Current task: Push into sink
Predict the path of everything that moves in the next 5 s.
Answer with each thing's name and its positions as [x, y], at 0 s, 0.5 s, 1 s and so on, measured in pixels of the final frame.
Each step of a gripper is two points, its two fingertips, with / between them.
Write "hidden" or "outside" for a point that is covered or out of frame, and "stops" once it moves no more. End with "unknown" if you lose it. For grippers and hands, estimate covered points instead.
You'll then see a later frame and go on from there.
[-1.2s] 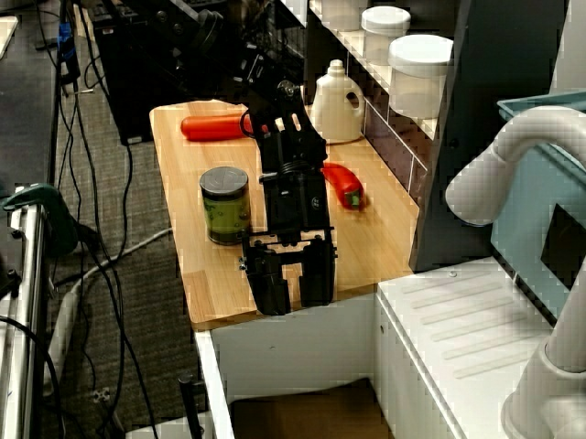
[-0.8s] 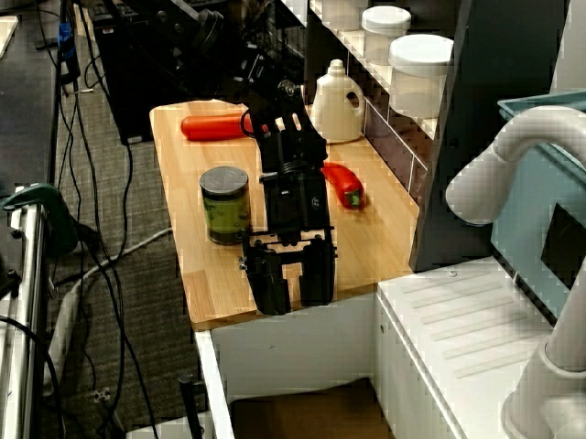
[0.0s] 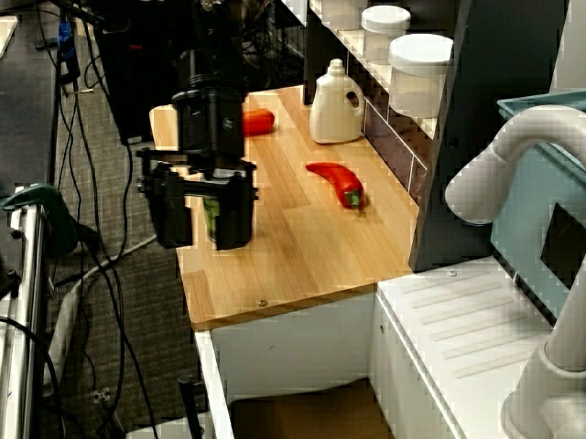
green tin can: [226, 206] [226, 206] [226, 206] [226, 206] [226, 206] [226, 206] [226, 206] [226, 206] [229, 207] [239, 210] [257, 216]
black robot gripper: [178, 245]/[232, 247] [160, 208]/[219, 203] [141, 145]/[202, 139] [133, 113]/[192, 107] [132, 134]/[185, 125] [134, 174]/[180, 163] [142, 179]/[181, 170] [152, 181]/[177, 175] [169, 195]/[184, 192] [196, 224]/[211, 221] [211, 227]/[226, 225]

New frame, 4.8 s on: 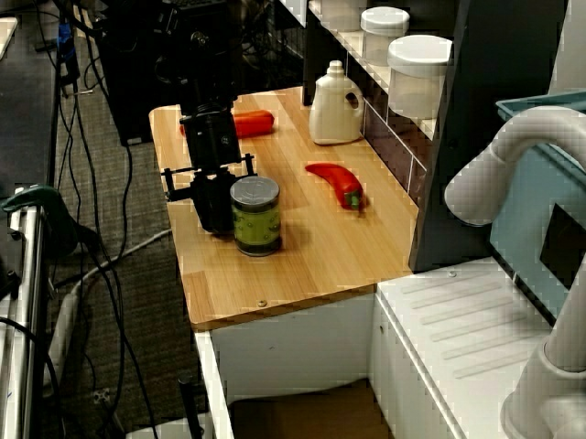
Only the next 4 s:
green tin can: [256, 216] [257, 217] [258, 217] [258, 218] [258, 218] [268, 226] [271, 234] [275, 241] [276, 242]
black robot gripper: [212, 230]/[227, 228] [210, 223]/[225, 220] [207, 215]/[223, 212] [212, 205]/[228, 201] [226, 204]/[242, 200] [239, 207]/[256, 204] [234, 211]/[252, 208] [230, 214]/[248, 212] [236, 223]/[255, 221]

